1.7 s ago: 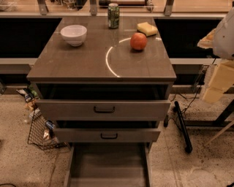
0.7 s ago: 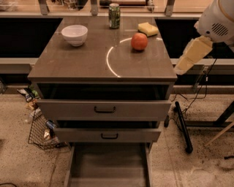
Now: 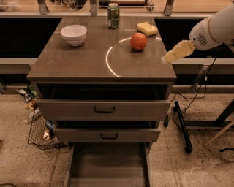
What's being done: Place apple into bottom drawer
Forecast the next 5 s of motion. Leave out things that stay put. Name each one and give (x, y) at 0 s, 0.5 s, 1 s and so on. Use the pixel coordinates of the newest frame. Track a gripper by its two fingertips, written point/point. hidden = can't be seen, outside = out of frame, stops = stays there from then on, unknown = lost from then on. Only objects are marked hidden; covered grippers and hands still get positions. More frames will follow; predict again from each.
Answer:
robot gripper: (163, 61)/(191, 35) (155, 51)/(182, 31) (147, 45)/(172, 27) (139, 41)/(163, 24) (132, 39)/(154, 22) (128, 42)/(149, 26) (126, 44)/(146, 31) (126, 45)/(139, 35) (130, 43)/(137, 33) (133, 42)/(141, 30) (132, 46)/(141, 33)

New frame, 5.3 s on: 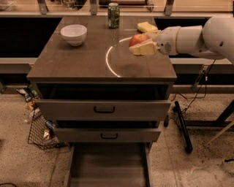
red apple: (140, 45) (137, 51) (135, 68) (136, 107) (134, 120) (125, 129) (107, 142) (101, 151) (100, 155) (102, 156) (108, 163)
robot gripper: (131, 50)/(140, 36) (127, 56)/(138, 41) (125, 73)/(136, 58) (125, 114)/(137, 96) (124, 128)/(135, 110) (116, 137)/(126, 118) (98, 151)/(108, 132) (93, 159)/(102, 141) (92, 163)/(102, 146) (94, 164)/(104, 147) (100, 171)/(109, 154)

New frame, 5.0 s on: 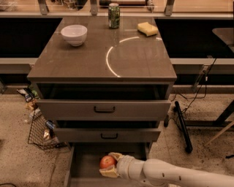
red apple: (108, 163) (112, 169) (114, 173) (114, 171) (113, 168) (112, 168) (113, 166) (112, 171) (112, 168) stops
robot gripper: (100, 171)/(109, 154) (105, 177)/(113, 161) (108, 182)/(116, 166) (109, 178)/(116, 164) (107, 175)/(115, 161) (107, 174)/(115, 161) (107, 171)/(117, 159) (105, 175)/(118, 156) (105, 172)/(114, 156) (111, 165)/(114, 160) (114, 164)/(115, 161)

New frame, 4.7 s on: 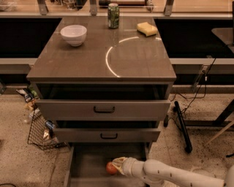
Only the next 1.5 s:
robot gripper: (113, 163)/(113, 161) (115, 164)/(115, 161) (117, 165)/(117, 162) (118, 165)/(119, 163)

